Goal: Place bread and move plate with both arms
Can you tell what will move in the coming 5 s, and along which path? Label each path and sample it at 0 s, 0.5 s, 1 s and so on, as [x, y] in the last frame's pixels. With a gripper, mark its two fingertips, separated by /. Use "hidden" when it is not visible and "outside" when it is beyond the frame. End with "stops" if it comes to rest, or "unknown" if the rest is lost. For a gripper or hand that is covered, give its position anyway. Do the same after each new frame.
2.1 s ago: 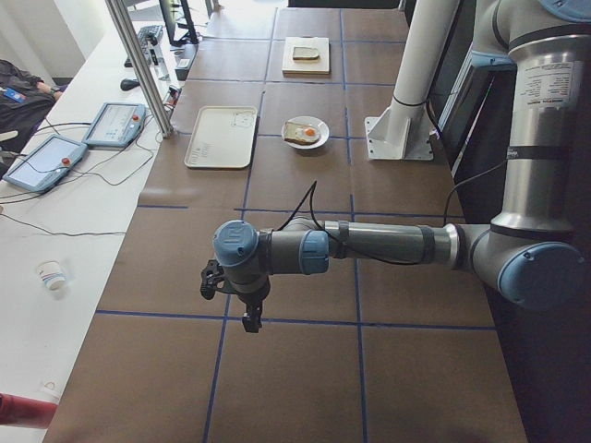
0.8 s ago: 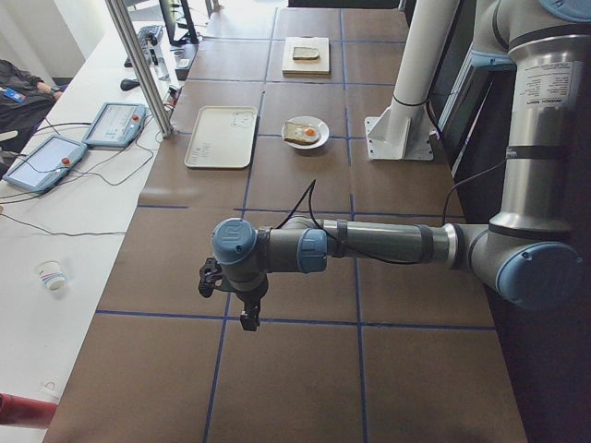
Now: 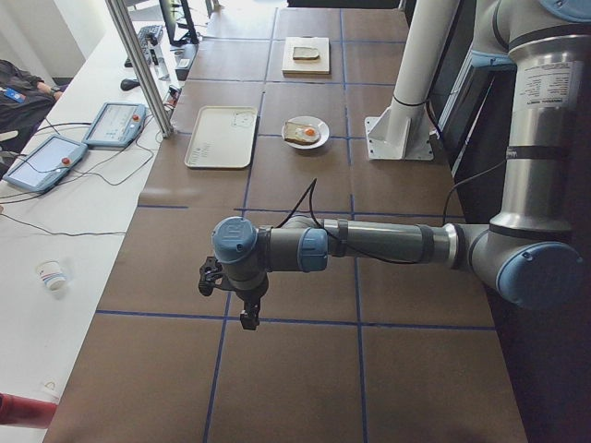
robot's right gripper: [288, 5]/outside [290, 17]/[291, 10] [297, 35]/[298, 29] [302, 46]/[303, 39] [304, 49]/[305, 43] [306, 51]/[306, 46] stops

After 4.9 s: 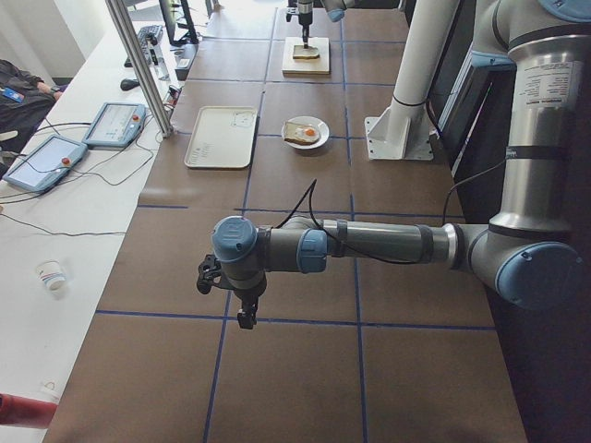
plain bread slice: [306, 54] [302, 45] [298, 38] [284, 60] [291, 92] [304, 120] [305, 126] stops
robot's left gripper: [254, 323]/[261, 290] [253, 322]/[260, 289] [254, 323]/[261, 290] [254, 322]/[261, 289] [254, 322]/[261, 289] [254, 322]/[261, 289] [254, 322]/[261, 289] [253, 321]/[261, 288] [245, 301]/[254, 270] [248, 246]/[252, 219] [262, 201]/[260, 176]
robot's right gripper: [307, 49]/[307, 49] [305, 39]/[305, 38] [296, 31]/[296, 31] [281, 49]/[282, 49] [298, 92]/[298, 92] [311, 116]/[311, 116] [311, 122]/[311, 121] [308, 122]/[308, 120] [290, 101]/[292, 97] [273, 70]/[274, 61] [275, 45]/[271, 34]

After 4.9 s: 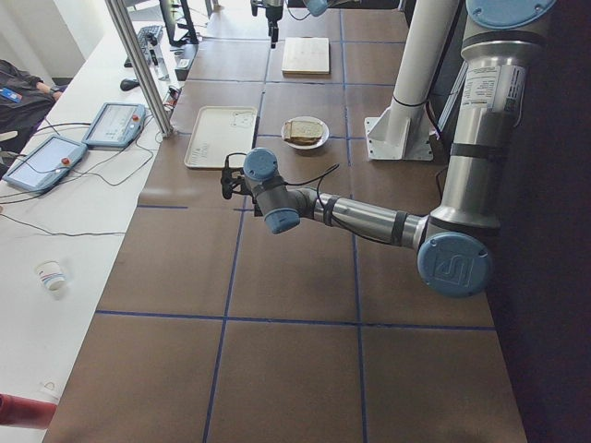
plain bread slice: [304, 129] [304, 129] [304, 129] [304, 129] [304, 129] [304, 129] [304, 129] [304, 129] [303, 125] [303, 121] [278, 116]
white round plate: [305, 132] [305, 132] [305, 132] [305, 132] [305, 132] [305, 132] [305, 132] [305, 132] [305, 128] [305, 125] [280, 120]
bread slice with fried egg: [301, 133] [301, 133] [301, 133] [301, 133] [301, 133] [301, 133] [301, 133] [301, 133] [301, 129] [301, 126] [276, 121]
robot's left gripper: [258, 212]/[257, 186] [273, 183]/[268, 159] [289, 162]/[283, 142] [305, 149]/[301, 139] [308, 150]/[305, 142] [308, 151]/[304, 143] [310, 151]/[307, 144] [311, 150]/[308, 143] [311, 145]/[310, 142] [310, 131]/[310, 130] [298, 120]/[297, 119]
robot's right gripper: [274, 51]/[271, 40] [280, 33]/[276, 23] [282, 22]/[278, 15] [284, 19]/[281, 13] [282, 14]/[279, 8] stops

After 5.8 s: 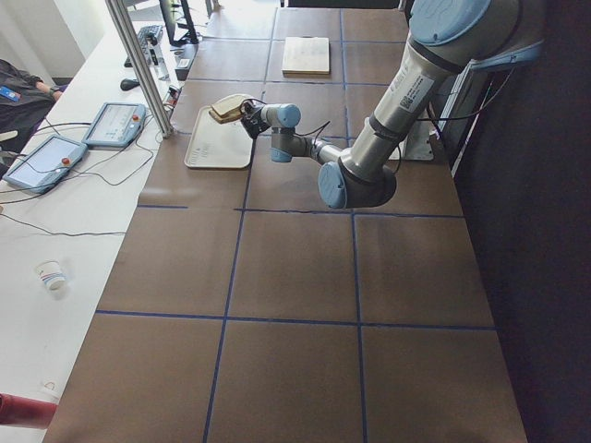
plain bread slice: [228, 105] [224, 112] [221, 119] [217, 126] stops
white round plate: [233, 111] [229, 118] [225, 125] [221, 132] stops
bread slice with fried egg: [228, 112] [224, 119] [220, 126] [216, 133] stops
robot's left gripper: [249, 116]/[248, 115] [233, 128]/[232, 128] [235, 134]/[232, 130] [246, 142]/[235, 124] [246, 149]/[237, 129] [235, 170]/[235, 152] [222, 227]/[231, 206] [224, 296]/[238, 268] [245, 324]/[255, 293] stops
robot's right gripper: [282, 10]/[280, 3] [281, 10]/[279, 3] [281, 10]/[279, 3] [281, 10]/[279, 3] [281, 9]/[279, 2] [282, 8]/outside [287, 8]/outside [296, 5]/outside stops

